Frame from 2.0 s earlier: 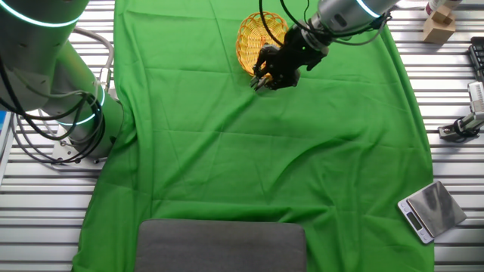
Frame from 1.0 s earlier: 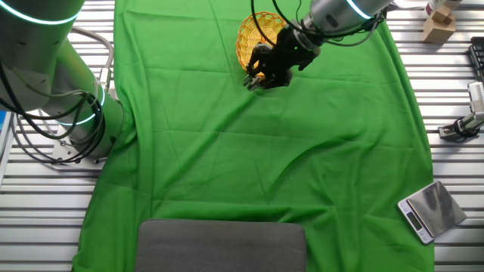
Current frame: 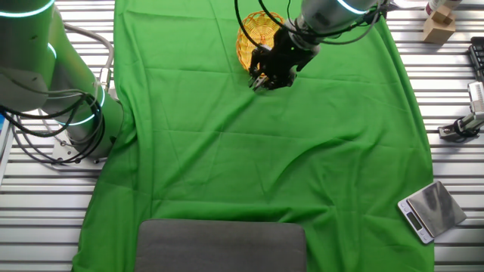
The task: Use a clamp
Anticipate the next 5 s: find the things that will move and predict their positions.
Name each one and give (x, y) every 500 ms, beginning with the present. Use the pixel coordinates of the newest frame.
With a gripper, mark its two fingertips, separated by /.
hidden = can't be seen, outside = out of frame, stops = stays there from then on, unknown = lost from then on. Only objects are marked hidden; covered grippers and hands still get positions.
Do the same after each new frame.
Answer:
small grey clamp: (259, 83) (262, 82) (268, 83) (270, 83) (266, 83) (264, 82) (258, 81) (253, 80) (247, 79) (244, 79) (244, 81)
gripper: (252, 86)/(255, 89) (254, 86)/(258, 89) (260, 87)/(263, 89) (261, 86)/(264, 89) (257, 85)/(260, 89) (254, 84)/(257, 87) (247, 82)/(251, 86) (243, 81)/(246, 84) (239, 80)/(243, 84) (235, 81)/(238, 84) (236, 84)/(239, 87)

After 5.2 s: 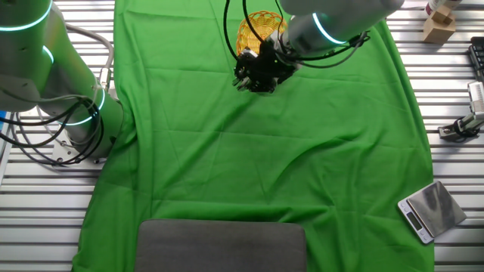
small grey clamp: (244, 82) (244, 82) (242, 81) (245, 83) (248, 84) (249, 85) (251, 85) (253, 86) (256, 85) stops
gripper: (236, 85)/(239, 88) (236, 84)/(239, 88) (235, 84)/(238, 87) (238, 85)/(241, 88) (242, 86)/(246, 89) (244, 85)/(247, 88) (244, 85)/(247, 88) (246, 86)/(249, 89) stops

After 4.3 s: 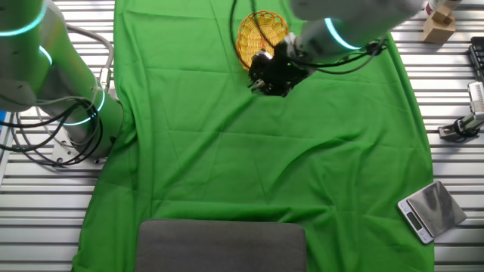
small grey clamp: (258, 85) (257, 84) (257, 83) (257, 82) (255, 81) (252, 79) (255, 76) (259, 74) (263, 71) (266, 69) (269, 65)
yellow wicker basket: (263, 45) (263, 45) (263, 45) (263, 45) (263, 45) (263, 44) (264, 42) (264, 39) (262, 37) (259, 36) (254, 36)
gripper: (250, 86)/(253, 90) (248, 83)/(251, 87) (248, 83)/(251, 87) (249, 83)/(251, 87) (245, 82)/(248, 86) (243, 78)/(245, 82) (246, 75)/(248, 79) (251, 74)/(253, 78) (253, 71)/(255, 75) (257, 69)/(260, 73) (261, 67)/(263, 71)

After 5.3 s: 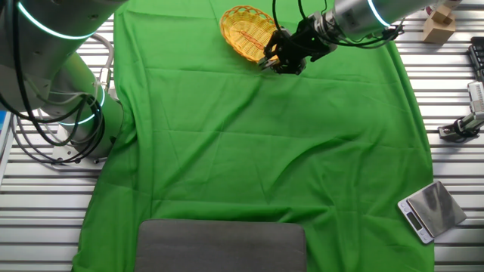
gripper: (261, 65)/(263, 69) (264, 62)/(266, 66) (265, 58)/(267, 62) (265, 57)/(267, 61) (266, 57)/(268, 61) (263, 56)/(269, 63) (260, 47)/(277, 69) (263, 53)/(282, 77) (276, 76)/(290, 91) (281, 90)/(290, 98) (284, 95)/(284, 95)

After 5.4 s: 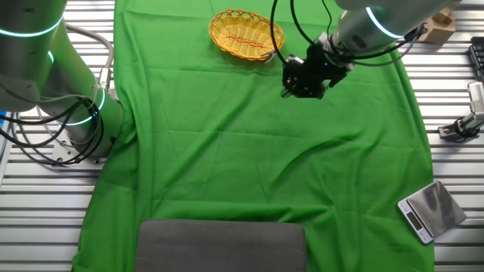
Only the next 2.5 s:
gripper: (284, 95)/(284, 95) (283, 95)/(283, 95) (285, 95)/(285, 95) (286, 95)/(286, 95) (290, 111)/(290, 111) (297, 132)/(297, 132)

